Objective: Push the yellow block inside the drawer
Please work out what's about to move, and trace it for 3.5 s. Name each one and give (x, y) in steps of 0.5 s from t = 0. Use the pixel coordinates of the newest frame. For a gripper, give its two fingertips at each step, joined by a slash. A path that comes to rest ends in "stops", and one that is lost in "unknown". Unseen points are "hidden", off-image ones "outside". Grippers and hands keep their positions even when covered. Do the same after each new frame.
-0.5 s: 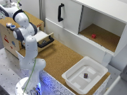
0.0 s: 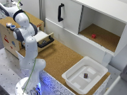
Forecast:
gripper: (12, 13)/(5, 16) (15, 14)/(9, 17) (22, 15)/(16, 17) (22, 18)/(19, 20) (23, 19)/(23, 20) (25, 20)/(25, 20) (26, 21)/(26, 21) (28, 22)/(28, 22)

